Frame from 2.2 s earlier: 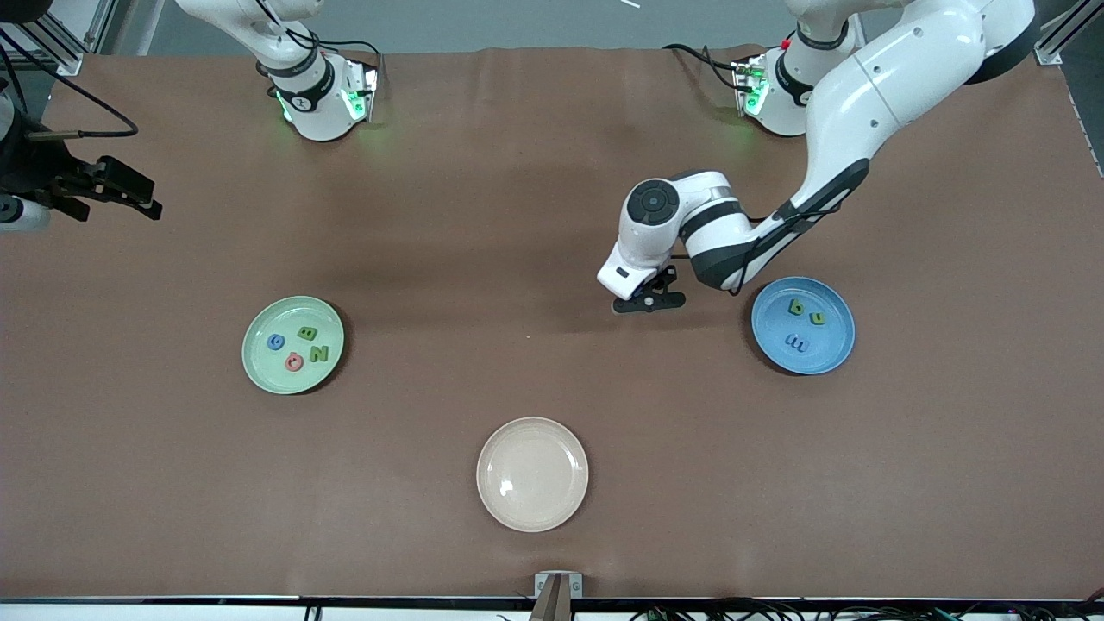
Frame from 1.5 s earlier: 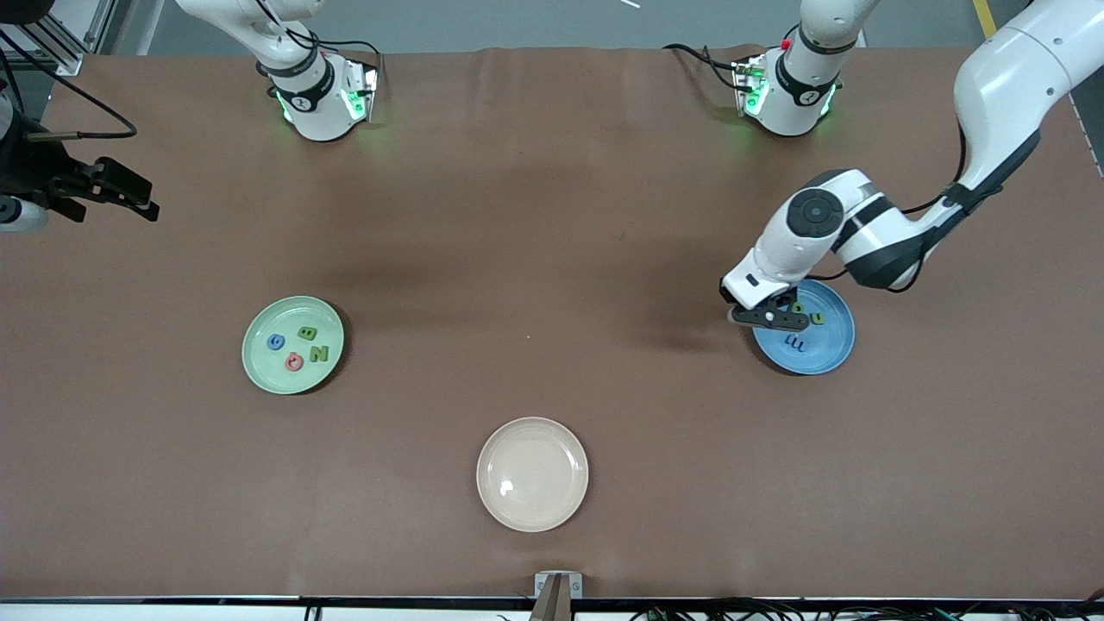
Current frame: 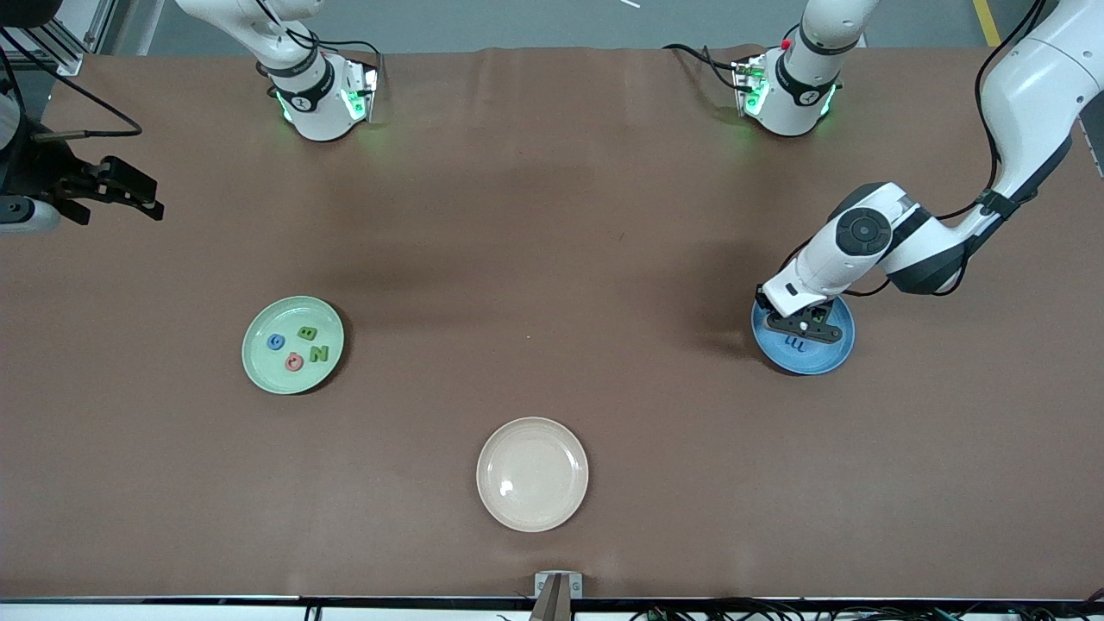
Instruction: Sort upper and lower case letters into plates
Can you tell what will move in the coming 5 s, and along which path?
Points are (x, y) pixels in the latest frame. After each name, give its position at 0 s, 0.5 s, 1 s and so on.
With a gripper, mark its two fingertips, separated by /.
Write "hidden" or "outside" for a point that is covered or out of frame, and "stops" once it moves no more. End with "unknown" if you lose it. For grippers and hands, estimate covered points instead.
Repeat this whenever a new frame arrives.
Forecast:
robot's left gripper: (771, 314)/(783, 317) (769, 314)/(782, 317) (760, 312)/(793, 319) (757, 302)/(805, 312) (784, 295)/(838, 310) (870, 305)/(929, 314) (908, 284)/(974, 286) (936, 270)/(1004, 270) (968, 267)/(1033, 261) (982, 263)/(1049, 257) (979, 263)/(1047, 258)

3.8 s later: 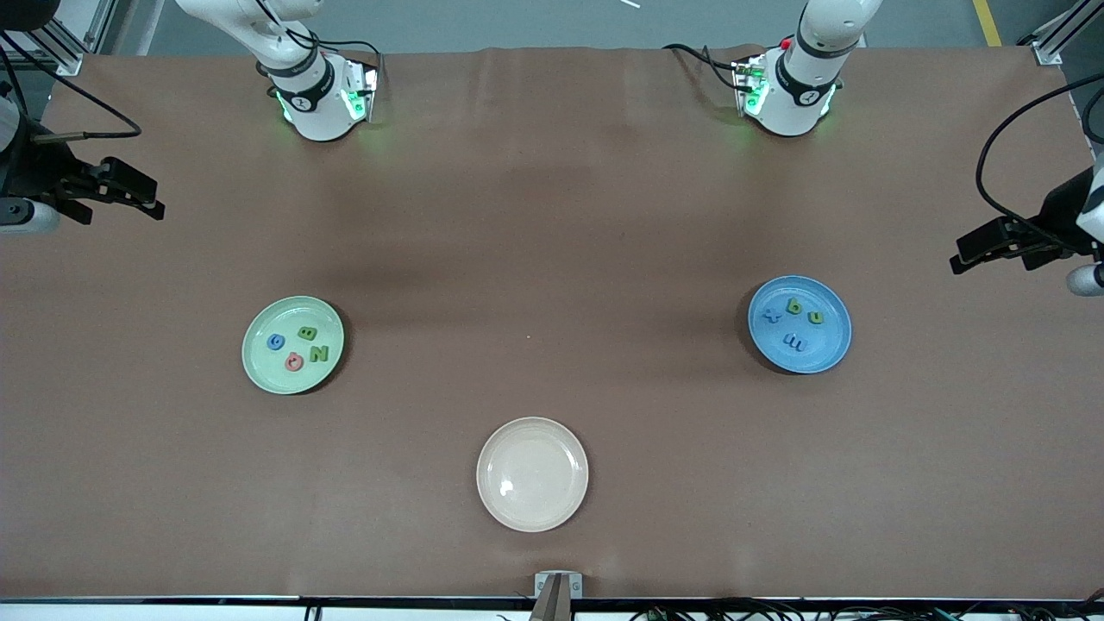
robot's left gripper: (955, 269)/(1021, 264) (983, 263)/(1050, 257) (978, 262)/(1046, 257) (981, 264)/(1049, 259) (982, 266)/(1051, 261) (981, 266)/(1050, 261) (957, 276)/(1028, 271) (960, 270)/(1033, 264) (962, 269)/(1035, 263) (962, 244)/(1033, 238) (964, 238)/(1035, 233)

